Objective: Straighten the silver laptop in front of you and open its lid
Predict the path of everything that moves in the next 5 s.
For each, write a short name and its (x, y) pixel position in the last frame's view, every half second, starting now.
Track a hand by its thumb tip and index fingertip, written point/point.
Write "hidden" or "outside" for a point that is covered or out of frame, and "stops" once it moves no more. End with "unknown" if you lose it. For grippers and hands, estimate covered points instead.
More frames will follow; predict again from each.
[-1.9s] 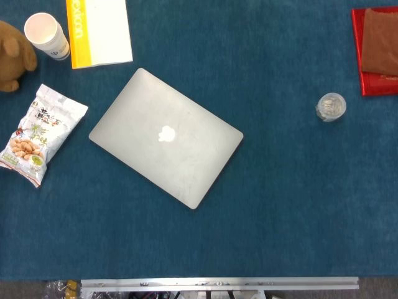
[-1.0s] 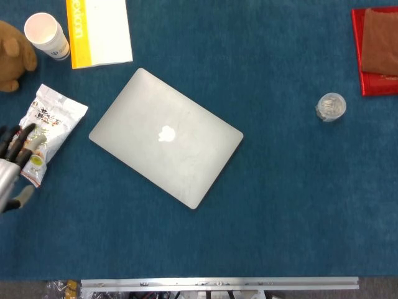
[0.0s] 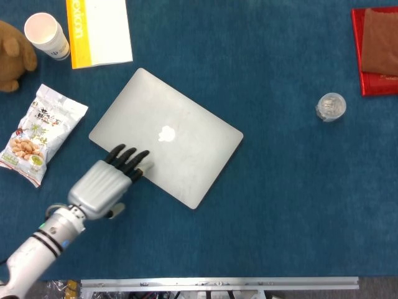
silver laptop: (166, 138) (166, 138) (166, 138) (166, 138) (166, 138) (169, 136) (174, 134) (177, 132) stops
left robot hand: (123, 206)/(152, 163) (136, 196)/(165, 155) (148, 192)/(175, 151) (158, 193)/(185, 152) (167, 194)/(193, 153) (178, 194)/(205, 152) (189, 191)/(217, 149) (194, 187)/(222, 146) (178, 178)/(205, 137) (188, 148)/(198, 114) (192, 117)/(195, 87)

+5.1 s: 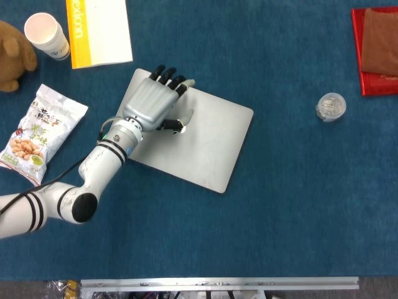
silver laptop: (178, 131) (178, 131) (178, 131) (178, 131) (177, 132) (173, 136) (171, 140) (169, 145) stops
left robot hand: (192, 111)/(194, 82) (183, 97)/(181, 69) (180, 95)/(177, 67) (177, 94)/(174, 67) (174, 94)/(170, 67) (162, 97)/(158, 69) (154, 105)/(150, 77) (149, 113)/(144, 84) (145, 114)/(141, 83) (142, 133)/(148, 87) (104, 133)/(129, 84)

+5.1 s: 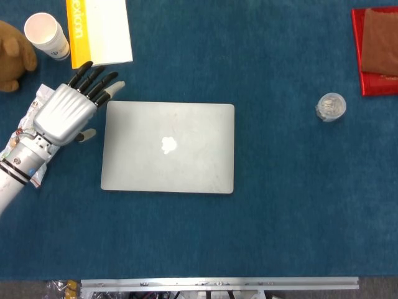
silver laptop: (169, 147) (169, 147) (169, 147) (170, 147) (179, 146) (193, 145) (208, 145) stops
left robot hand: (95, 131)/(124, 83) (85, 143)/(115, 99) (92, 151)/(123, 110) (101, 152)/(135, 112) (113, 153)/(150, 113) (126, 154)/(166, 116) (140, 152)/(178, 115) (110, 145)/(139, 98) (68, 141)/(86, 82) (27, 148)/(24, 82) (10, 161)/(1, 97)

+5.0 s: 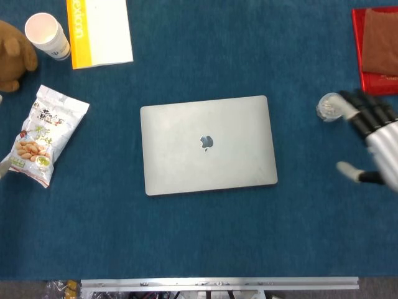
silver laptop: (208, 145) (208, 145) (208, 145) (208, 145) (208, 145) (206, 142) (203, 137) (200, 131) (198, 126) stops
left robot hand: (10, 161)/(1, 97) (1, 176)/(0, 117) outside outside outside outside outside outside (11, 213)/(21, 163) (50, 224)/(80, 169) (78, 220)/(115, 170)
right robot hand: (339, 164)/(330, 98) (266, 189)/(239, 133) (237, 196)/(201, 148) (220, 196)/(184, 151) (211, 193)/(175, 150) (206, 189)/(172, 151) (199, 182)/(168, 150) (195, 171)/(162, 141) (191, 160)/(157, 131) (189, 156)/(155, 126) (189, 154)/(155, 123)

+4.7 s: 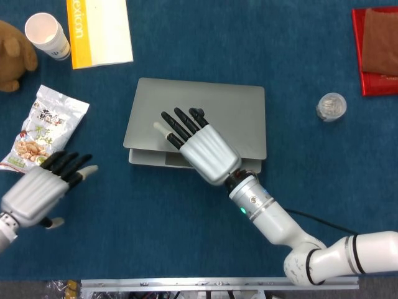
silver laptop: (198, 125) (198, 125) (198, 125) (198, 125) (199, 124) (200, 123) (201, 122) (201, 120) (201, 112) (201, 100) (201, 97)
left robot hand: (63, 221)/(96, 168) (88, 219)/(127, 171) (105, 214)/(146, 169) (116, 210)/(157, 167) (117, 212)/(158, 169) (118, 213)/(159, 171) (119, 214)/(160, 172) (120, 213)/(160, 171) (120, 213)/(160, 171) (120, 214)/(160, 172) (117, 210)/(157, 166)
right robot hand: (189, 155)/(155, 124) (189, 154)/(155, 123) (189, 151)/(155, 120) (190, 148)/(156, 116) (194, 147)/(160, 114) (197, 142)/(163, 108) (203, 128)/(170, 90) (216, 98)/(185, 58) (232, 62)/(204, 23) (246, 36)/(222, 0) (249, 35)/(226, 0)

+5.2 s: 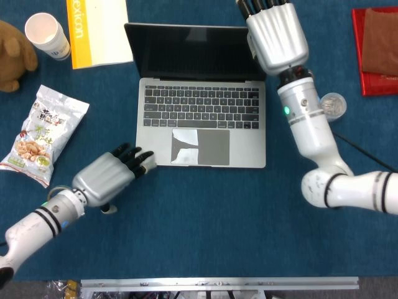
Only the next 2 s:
left robot hand: (116, 209)/(155, 164) (81, 185)/(106, 128) (8, 169)/(3, 103) outside outside
right robot hand: (250, 35)/(228, 0) (296, 45)/(281, 0) (397, 76)/(396, 17) outside outside

